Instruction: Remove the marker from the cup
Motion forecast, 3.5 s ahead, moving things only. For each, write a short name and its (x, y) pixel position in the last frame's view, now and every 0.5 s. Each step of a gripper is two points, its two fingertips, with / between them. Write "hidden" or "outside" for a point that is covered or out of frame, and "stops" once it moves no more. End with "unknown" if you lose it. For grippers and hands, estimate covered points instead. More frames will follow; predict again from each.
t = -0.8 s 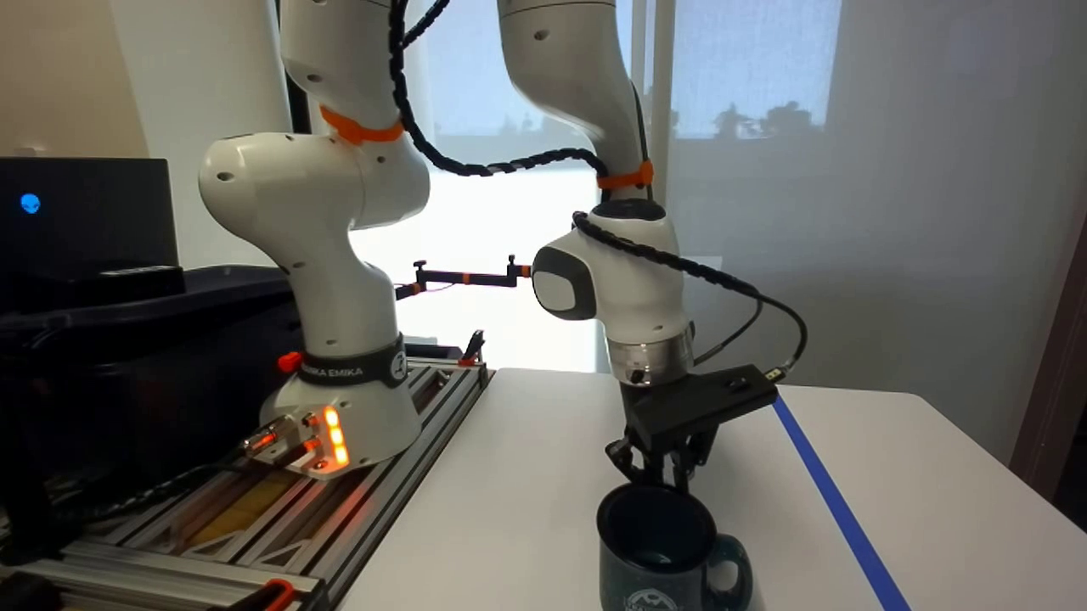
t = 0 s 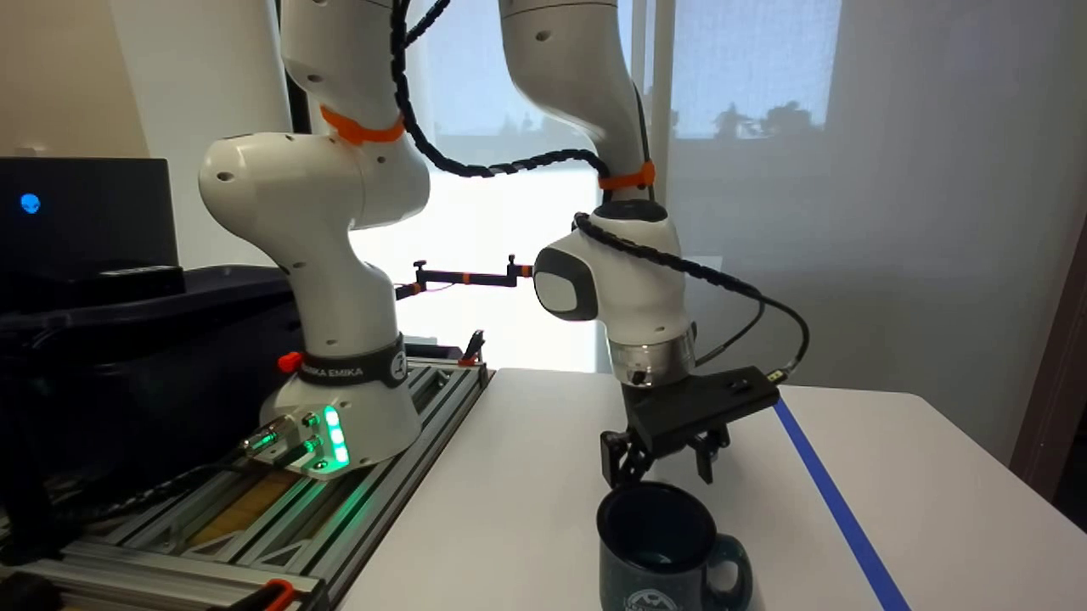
gripper: (702, 479)/(640, 505) (695, 494)/(627, 514) (694, 496)/(626, 515) (694, 496)/(626, 515) (694, 496)/(626, 515) (703, 487)/(635, 508) (699, 484)/(631, 503) (715, 452)/(649, 474)

